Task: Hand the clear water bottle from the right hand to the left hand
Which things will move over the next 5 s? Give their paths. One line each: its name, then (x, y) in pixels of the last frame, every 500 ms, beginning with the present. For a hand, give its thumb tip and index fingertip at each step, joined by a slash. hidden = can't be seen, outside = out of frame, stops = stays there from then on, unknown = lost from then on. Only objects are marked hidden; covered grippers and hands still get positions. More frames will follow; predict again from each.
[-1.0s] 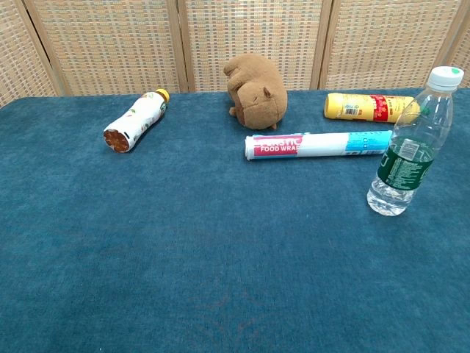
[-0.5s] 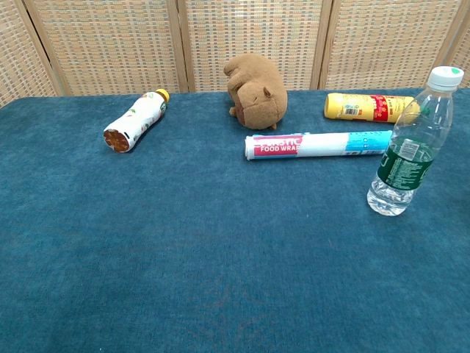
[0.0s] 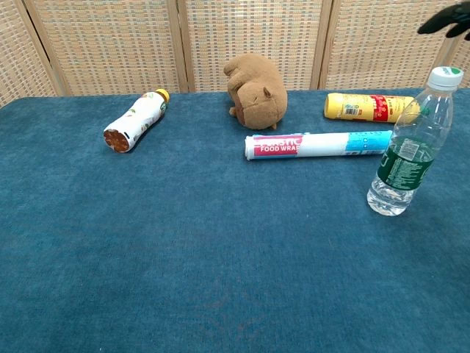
clear water bottle with green label: (413, 146) (413, 146) (413, 146) (412, 145) (390, 113) (309, 82) (260, 75) (239, 76) (225, 71) (234, 76) (234, 77)
left robot hand: outside outside outside outside outside (10, 129)/(39, 35) (105, 122)/(130, 51) (187, 123)/(198, 61) (236, 123)/(236, 65) (246, 101)/(239, 68) (248, 99)/(239, 68)
right robot hand: (469, 94)/(419, 32) (432, 139)/(372, 76) (433, 144)/(384, 101) (431, 141)/(399, 112) (407, 108)/(379, 80) (327, 63)/(302, 38) (272, 54)/(250, 31) (248, 55)/(228, 32) (234, 51)/(214, 27) (244, 51)/(224, 29) (243, 41)/(226, 4)

